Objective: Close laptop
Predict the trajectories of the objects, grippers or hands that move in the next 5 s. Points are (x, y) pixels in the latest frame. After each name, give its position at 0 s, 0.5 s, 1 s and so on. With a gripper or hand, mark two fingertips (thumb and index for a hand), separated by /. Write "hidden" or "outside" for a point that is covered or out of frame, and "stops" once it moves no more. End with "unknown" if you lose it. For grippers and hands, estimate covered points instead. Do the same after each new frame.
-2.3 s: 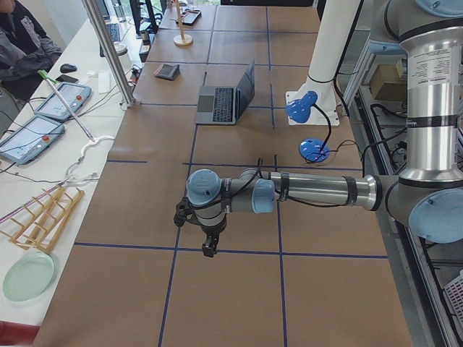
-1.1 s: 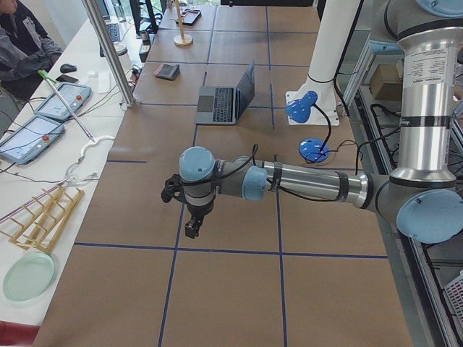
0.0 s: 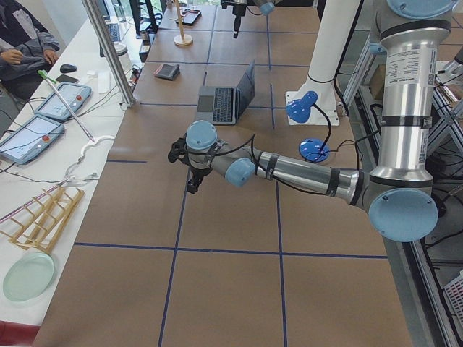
hand on the left: (21, 53)/(23, 56) (26, 62)/(29, 65) (32, 72)/(35, 74) stops
robot's left gripper: (196, 189)/(208, 170) (222, 164)/(229, 144) (238, 149)/(243, 132) (248, 129)/(248, 129) (256, 115)/(256, 115) (262, 105)/(262, 105) (262, 100)/(262, 100) (260, 99)/(260, 99) (258, 99)/(259, 99) (252, 98)/(252, 98) (244, 94)/(244, 94)
robot's right gripper: (235, 41)/(236, 39) (246, 54)/(247, 52) (259, 63)/(259, 62) (264, 67)/(264, 67) (262, 69)/(262, 69) (260, 69)/(260, 69) (260, 69)/(260, 69) (258, 69)/(258, 69) (256, 67)/(256, 67) (252, 66)/(252, 66) (248, 64)/(248, 64)

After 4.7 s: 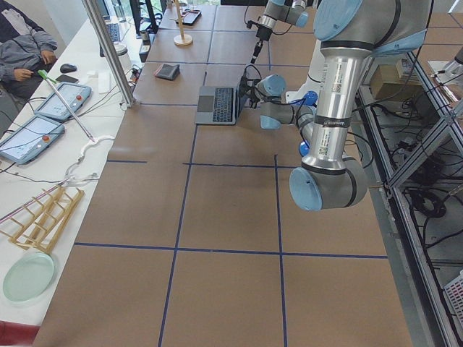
grey laptop: (224, 99) (220, 99) (218, 99) (217, 99) (216, 100) (216, 102) stops
robot's left gripper: (249, 96)/(249, 96) (241, 94)/(241, 94) (234, 95)/(234, 95) (226, 98)/(226, 98) (215, 106)/(215, 105) (208, 118)/(208, 118) (201, 121)/(201, 118) (194, 135)/(196, 122) (183, 161)/(192, 146) (184, 207)/(194, 186) (208, 240)/(214, 215)
robot's right gripper: (251, 65)/(251, 65) (245, 63)/(245, 63) (232, 65)/(232, 65) (219, 69)/(219, 69) (210, 72)/(210, 72) (203, 81)/(203, 81) (200, 77)/(201, 76) (197, 65)/(201, 58) (201, 38)/(201, 31) (216, 15)/(215, 10) (224, 14)/(223, 9)

